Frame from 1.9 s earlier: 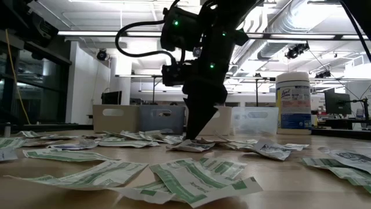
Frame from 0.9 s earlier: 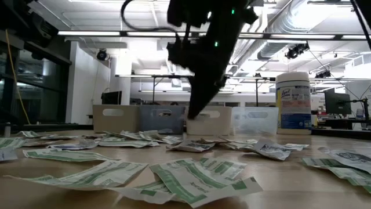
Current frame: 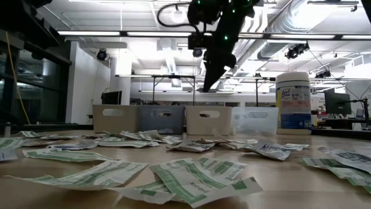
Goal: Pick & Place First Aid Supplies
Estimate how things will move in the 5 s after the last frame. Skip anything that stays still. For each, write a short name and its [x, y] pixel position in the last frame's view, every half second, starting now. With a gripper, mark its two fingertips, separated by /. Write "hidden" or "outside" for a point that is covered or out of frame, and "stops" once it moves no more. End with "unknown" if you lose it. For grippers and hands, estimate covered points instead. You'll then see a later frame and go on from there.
robot's left gripper: [56, 45]/[47, 39] [65, 48]/[61, 43] [71, 43]/[67, 38] [71, 44]/[68, 39] [72, 44]/[68, 40] [67, 42]/[61, 37] [60, 40]/[51, 35] [57, 39]/[47, 33] [55, 39]/[45, 33] [52, 43]/[42, 38] [52, 44]/[41, 38]
robot's right gripper: [207, 90]/[207, 90] [206, 93]/[206, 93] [206, 107]/[205, 107] [210, 108]/[208, 107] [221, 85]/[221, 87] [219, 62]/[220, 69] [227, 64]/[226, 71] [225, 115]/[222, 117] [221, 129]/[219, 127] [219, 135]/[222, 125] [224, 136]/[225, 126]

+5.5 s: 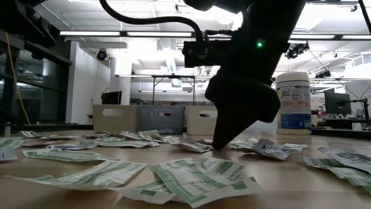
green and white wrapped bandage: [237, 142] [238, 141] [230, 135] [226, 107] [232, 84] [238, 87] [243, 91] [248, 101] [244, 110] [245, 119] [246, 127]
crumpled white foil packet: [192, 146] [199, 145] [202, 147] stops
robot's left gripper: [52, 44]/[41, 39] [52, 44]/[41, 39] [52, 44]/[41, 39] [52, 44]/[41, 39] [52, 44]/[41, 39] [53, 45]/[43, 40] [53, 45]/[44, 40] [58, 48]/[52, 43] stops
robot's right gripper: [221, 145]/[224, 135] [223, 143]/[224, 138] [221, 131]/[221, 131] [208, 95]/[208, 95] [224, 71]/[224, 71] [234, 82]/[234, 82] [238, 87]/[238, 87] [239, 99]/[239, 99] [236, 103]/[236, 103] [235, 103]/[240, 103] [231, 93]/[238, 93]

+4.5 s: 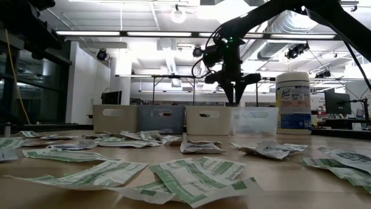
green and white wrapped bandage: [245, 119] [246, 127] stops
green and white wrapped bandage: [290, 147] [290, 147] [290, 147] [290, 147] [290, 147] [290, 147] [290, 147] [289, 145] [272, 132] [254, 106] [248, 108]
robot's left gripper: [60, 48]/[54, 42] [60, 48]/[53, 42] [55, 47]/[47, 41] [48, 50]/[37, 44] [46, 49]/[34, 43] [43, 48]/[31, 42] [43, 48]/[31, 41] [43, 48]/[32, 42] [45, 49]/[34, 43] [47, 50]/[37, 44] [52, 51]/[43, 46]
robot's right gripper: [235, 103]/[240, 103] [231, 93]/[238, 93] [237, 81]/[243, 80] [244, 87]/[252, 87] [289, 115]/[294, 113] [300, 144]/[304, 141] [307, 165]/[313, 162] [308, 164]/[310, 163] [281, 125]/[281, 125] [268, 104]/[268, 104] [260, 107]/[260, 107]

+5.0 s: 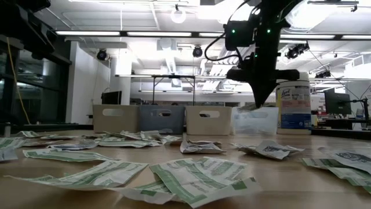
green and white wrapped bandage: [248, 108] [246, 109] [245, 110] [249, 112] [249, 116] [248, 121] [248, 124] stops
robot's left gripper: [52, 51]/[43, 46] [59, 52]/[52, 47] [59, 52]/[53, 47] [62, 53]/[58, 49] [67, 53]/[63, 49] [68, 50]/[65, 46] [65, 48]/[60, 43] [54, 43]/[45, 36] [50, 40]/[38, 33] stops
robot's right gripper: [260, 107]/[260, 107] [255, 109]/[255, 109] [251, 106]/[251, 106] [257, 102]/[257, 102] [254, 114]/[254, 114] [249, 112]/[256, 114] [247, 85]/[255, 89] [251, 71]/[259, 77] [267, 66]/[277, 75] [320, 83]/[319, 98] [329, 112]/[312, 127]

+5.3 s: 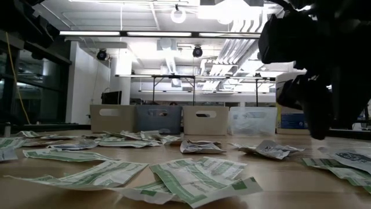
white packet with dark logo: [351, 158] [351, 158] [351, 158] [351, 158] [354, 160] [348, 130] [304, 98] [239, 81] [228, 87] [217, 93] [211, 97]
robot's left gripper: [48, 42]/[37, 35] [49, 42]/[37, 36] [49, 42]/[37, 36] [49, 42]/[37, 36] [48, 42]/[37, 35] [48, 42]/[36, 35] [48, 42]/[36, 35] [49, 42]/[37, 36] [49, 42]/[37, 36] [55, 45]/[46, 40] [58, 46]/[50, 41]
robot's right gripper: [342, 122]/[317, 135] [354, 117]/[322, 133] [361, 140]/[326, 154] outside/[345, 165] [360, 163]/[352, 164] [359, 134]/[358, 134] [291, 82]/[291, 82] [235, 80]/[235, 80] [208, 78]/[208, 78] [216, 87]/[216, 87] [210, 103]/[210, 103]

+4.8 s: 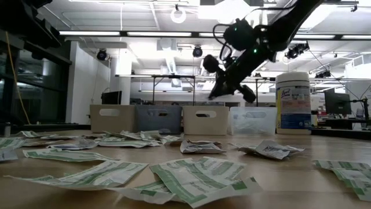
robot's left gripper: [58, 46]/[49, 41] [58, 46]/[50, 41] [58, 46]/[50, 41] [57, 46]/[49, 41] [57, 46]/[48, 41] [49, 50]/[39, 45] [45, 50]/[34, 44] stops
robot's right gripper: [210, 97]/[210, 97] [209, 104]/[210, 104] [205, 100]/[209, 104] [197, 76]/[200, 82] [206, 75]/[209, 84] [258, 98]/[262, 106] [277, 99]/[273, 106] [272, 116]/[268, 126] [269, 133]/[264, 142] [276, 140]/[271, 146] [272, 144]/[271, 144]

